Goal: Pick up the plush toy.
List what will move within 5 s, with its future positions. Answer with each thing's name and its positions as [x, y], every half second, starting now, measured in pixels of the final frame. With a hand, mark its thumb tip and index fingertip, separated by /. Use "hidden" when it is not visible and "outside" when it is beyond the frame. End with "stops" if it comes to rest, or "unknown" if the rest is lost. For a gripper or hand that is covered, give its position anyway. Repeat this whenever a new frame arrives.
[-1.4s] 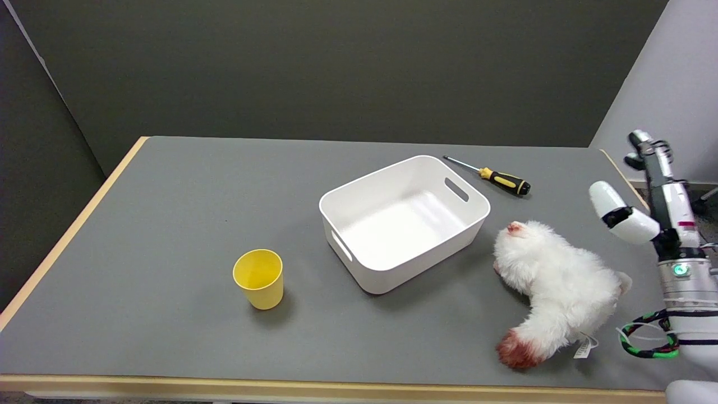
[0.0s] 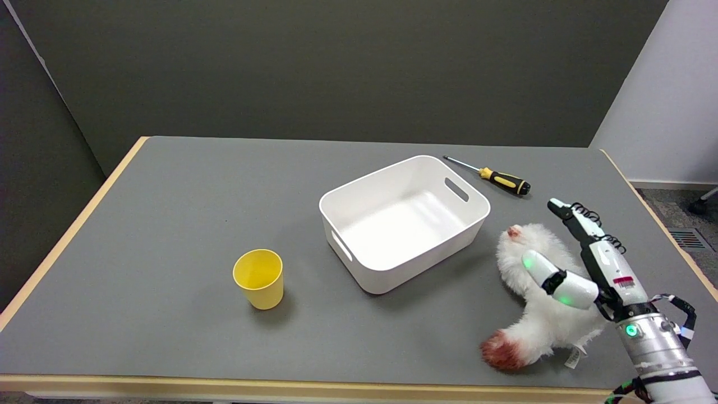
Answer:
white fluffy plush toy: [546, 294] [541, 297] [537, 299] [535, 294] [533, 289] stops
white five-fingered robot hand: [527, 256]/[551, 203] [520, 279]/[536, 223] [517, 290]/[525, 235] [526, 251]/[528, 214] [535, 212]/[532, 193] [529, 208]/[540, 180] [518, 212]/[548, 168] [507, 217]/[556, 157] [489, 238]/[546, 186] [496, 258]/[558, 212] [496, 268]/[553, 224]

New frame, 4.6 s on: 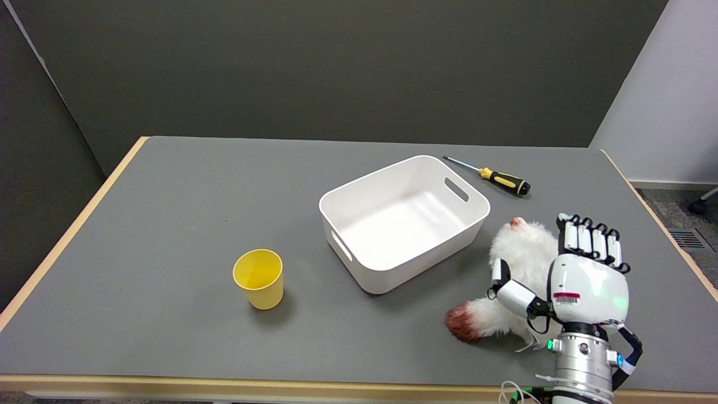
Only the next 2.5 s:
white fluffy plush toy: [533, 288] [528, 289] [524, 289] [519, 290] [527, 270] [535, 251]
white five-fingered robot hand: [498, 261]/[561, 218] [496, 269]/[551, 226] [494, 277]/[541, 234] [491, 285]/[532, 242] [498, 267]/[533, 223] [505, 248]/[534, 204]

